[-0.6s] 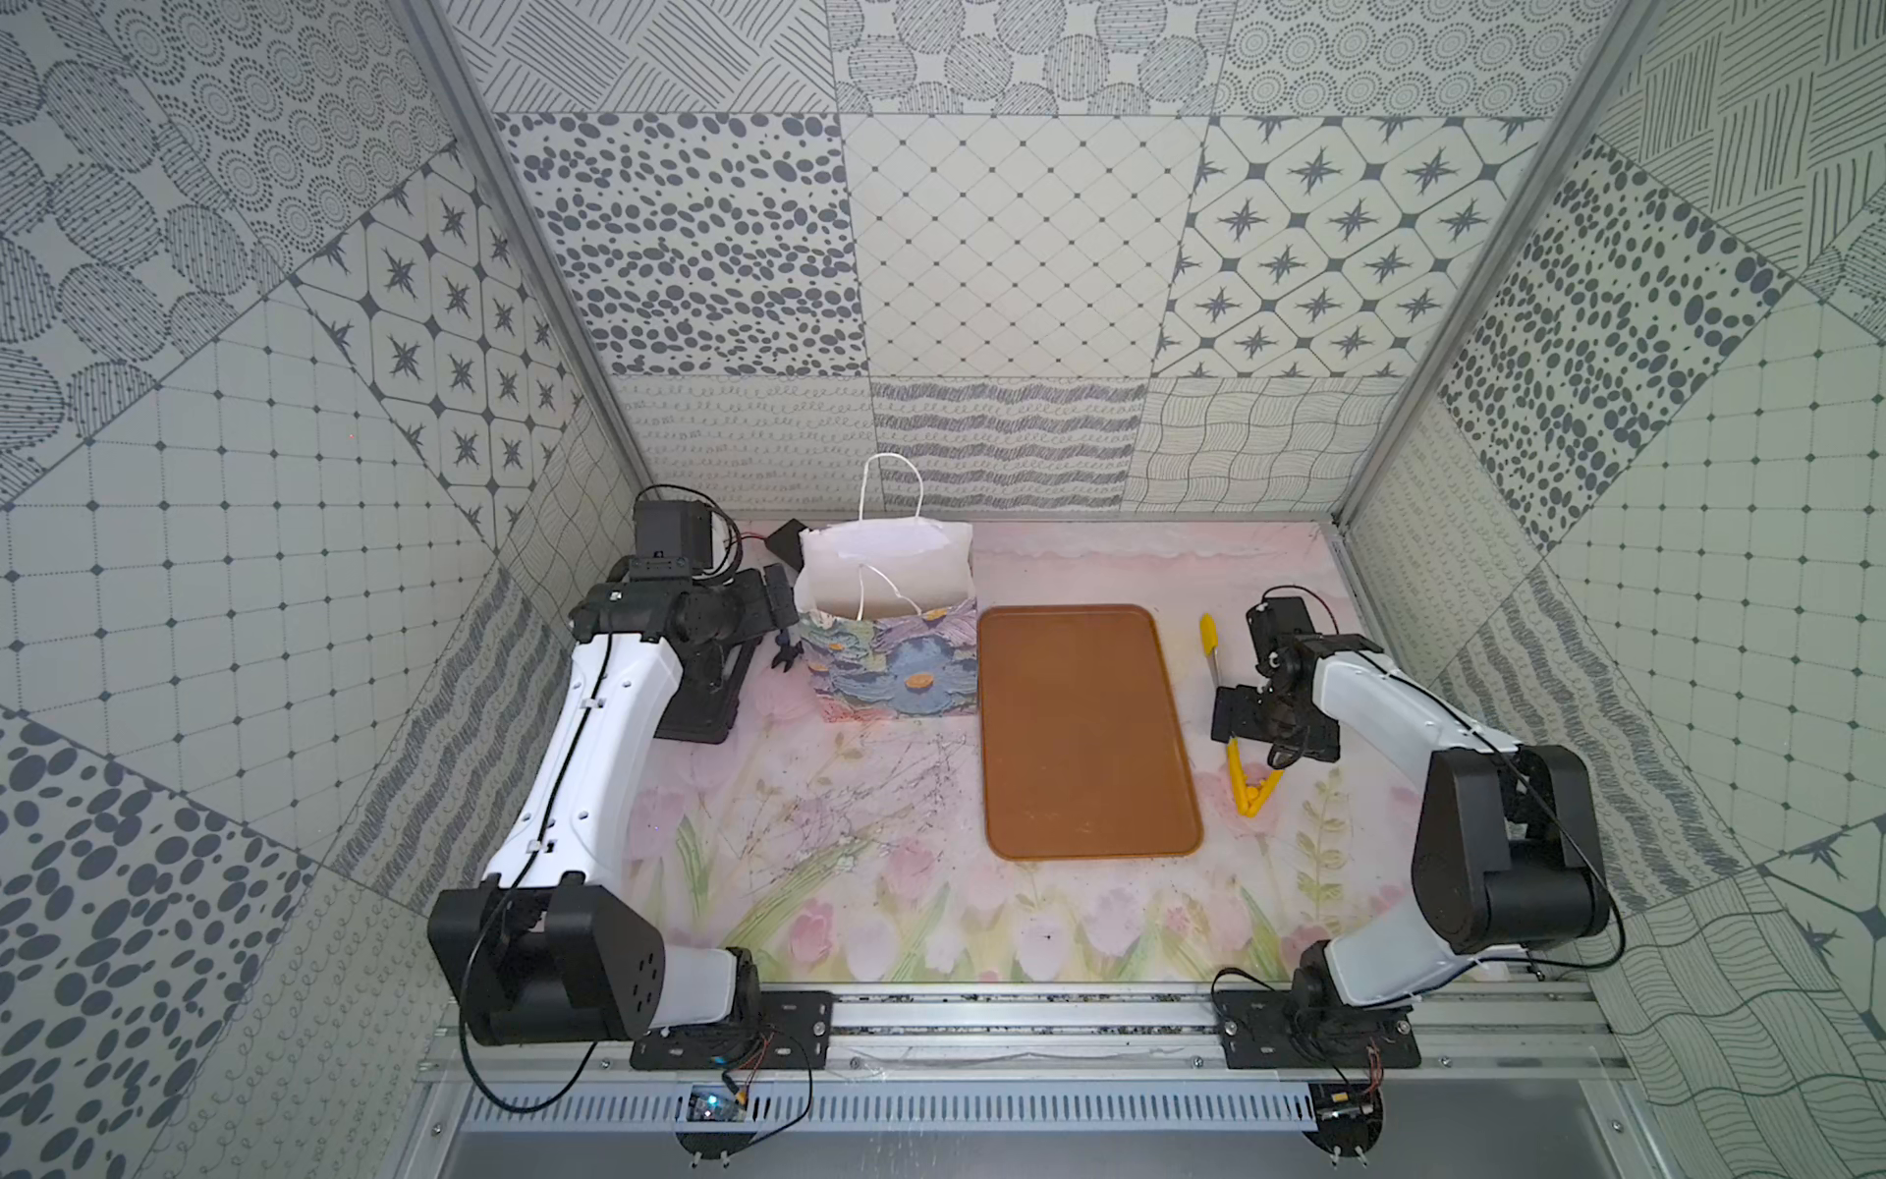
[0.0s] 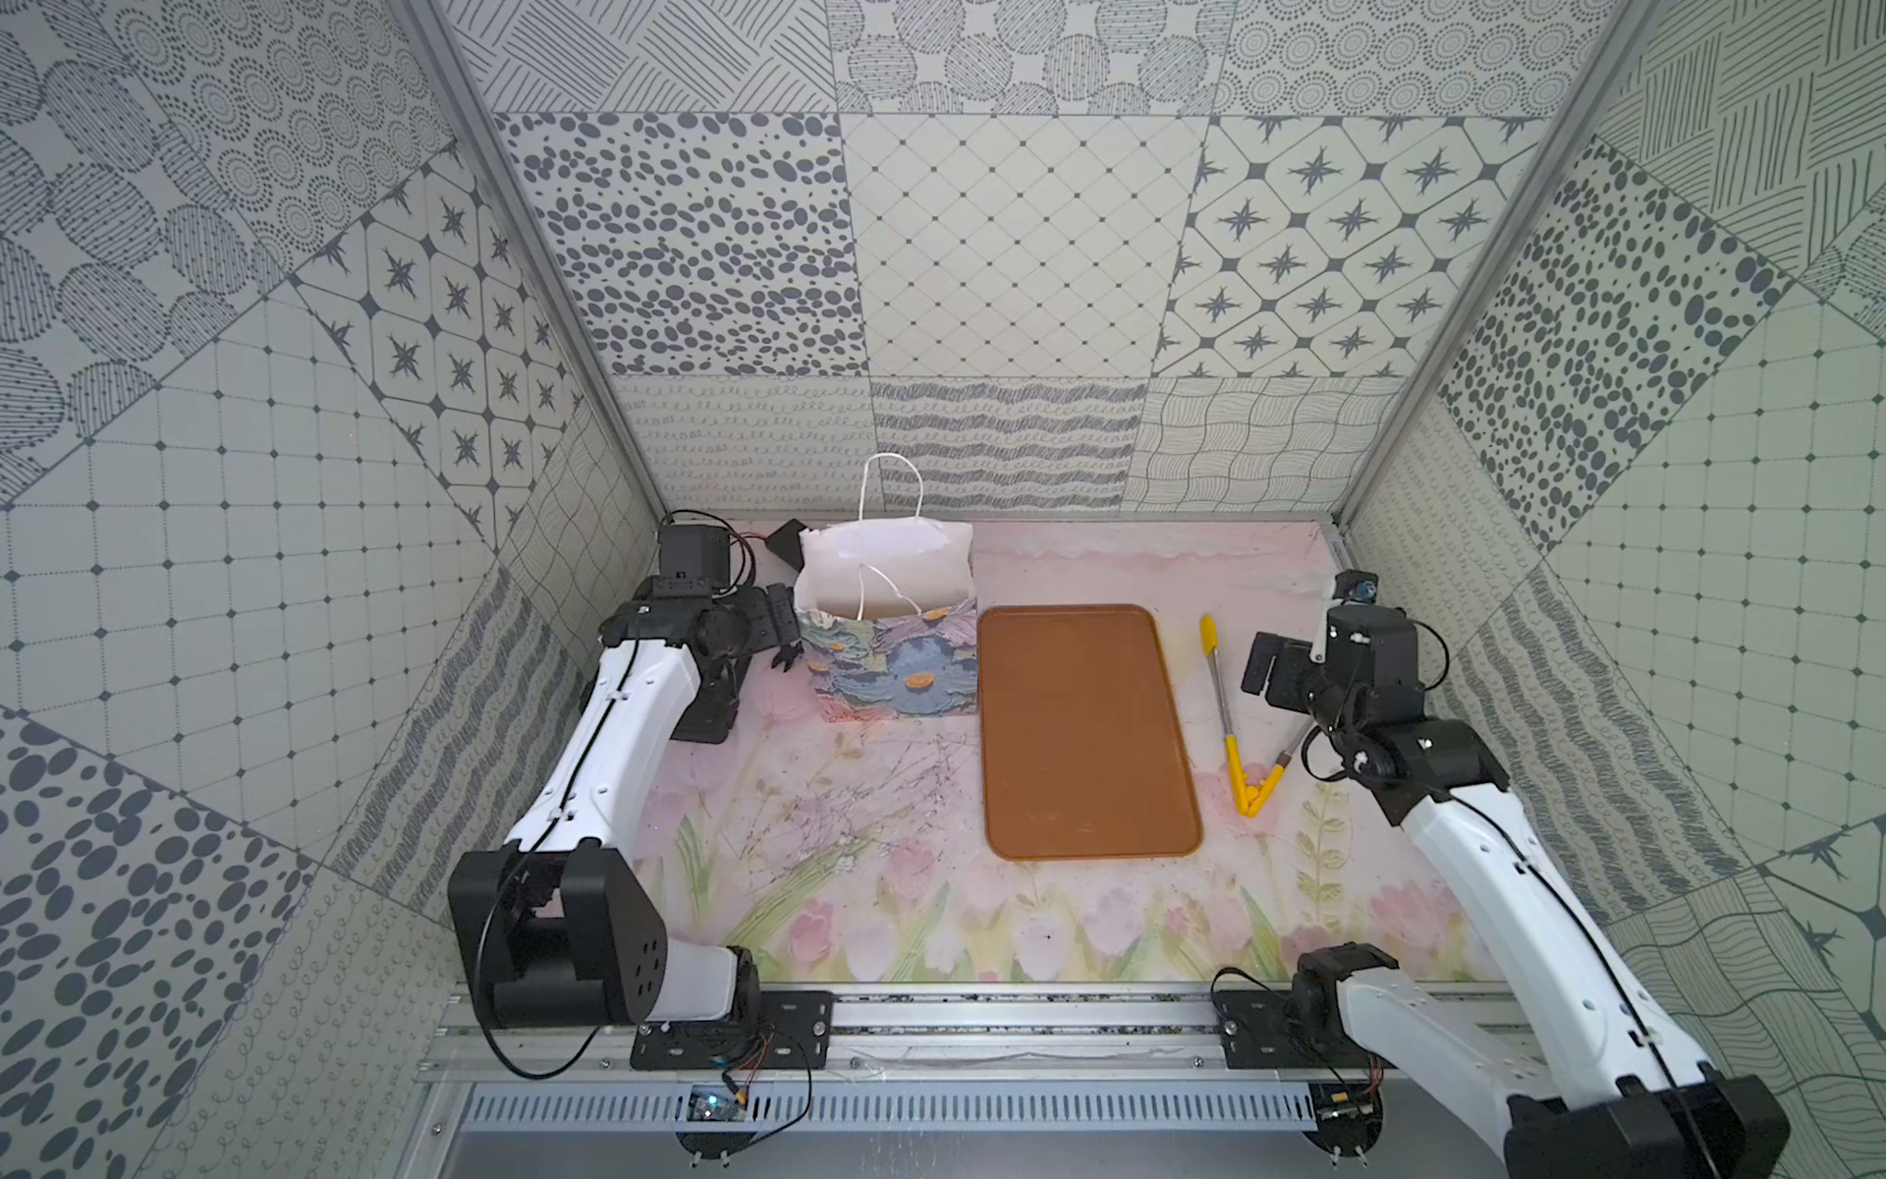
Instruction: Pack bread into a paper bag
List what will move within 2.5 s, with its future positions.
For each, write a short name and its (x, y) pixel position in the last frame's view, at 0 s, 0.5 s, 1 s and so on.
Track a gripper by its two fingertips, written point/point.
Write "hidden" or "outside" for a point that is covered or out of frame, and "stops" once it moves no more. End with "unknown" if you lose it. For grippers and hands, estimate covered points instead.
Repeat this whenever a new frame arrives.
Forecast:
robot's left gripper: (710, 641)/(784, 617) (723, 670)/(794, 653) (730, 726)/(800, 711) (740, 712)/(808, 702) (743, 688)/(811, 680) (748, 683)/(816, 677)
robot's right gripper: (1256, 645)/(1340, 664) (1221, 636)/(1299, 642) (1201, 663)/(1275, 661) stops

